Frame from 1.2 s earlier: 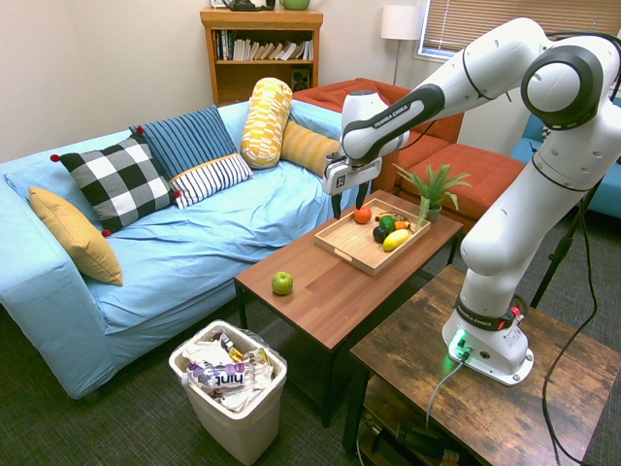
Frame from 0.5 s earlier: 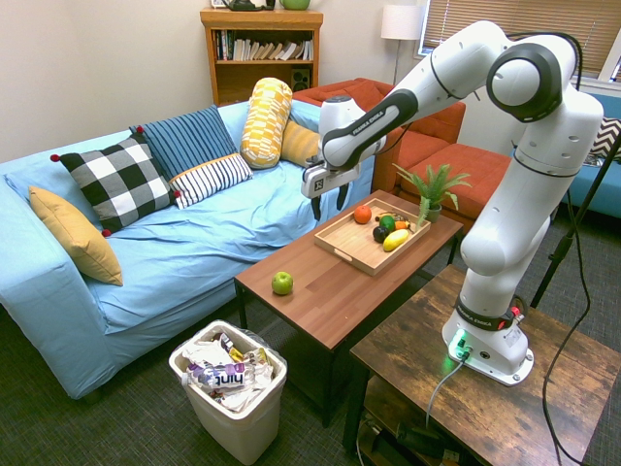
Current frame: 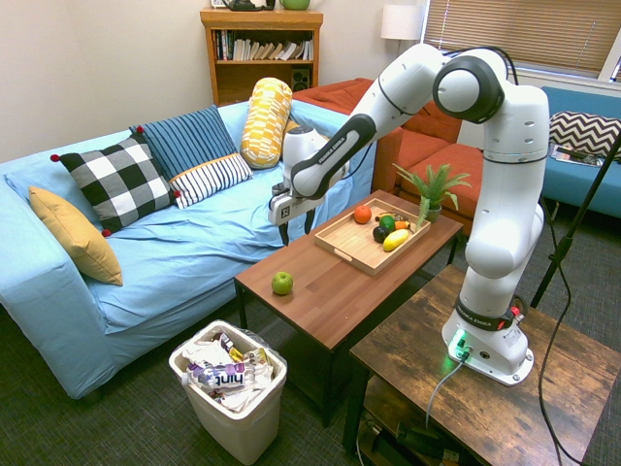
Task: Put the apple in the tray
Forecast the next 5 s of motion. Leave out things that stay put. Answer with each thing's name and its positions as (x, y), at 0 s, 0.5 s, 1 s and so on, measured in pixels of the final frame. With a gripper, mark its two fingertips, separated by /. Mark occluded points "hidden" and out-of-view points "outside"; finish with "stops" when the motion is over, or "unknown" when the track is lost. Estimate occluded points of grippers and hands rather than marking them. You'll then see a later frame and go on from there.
green apple: (282, 283) (282, 283) (282, 283) (283, 282) (293, 265) (302, 247) (313, 232) (329, 236) (345, 239) (355, 241) (354, 242)
robot gripper: (286, 246)/(307, 234) (282, 262)/(302, 250) (278, 277)/(298, 266) (275, 291)/(295, 279) (285, 274)/(304, 263) (294, 256)/(314, 246) (305, 241)/(324, 232) (321, 244)/(340, 236) (337, 246)/(355, 239) (347, 248)/(365, 242) (345, 249)/(365, 243)

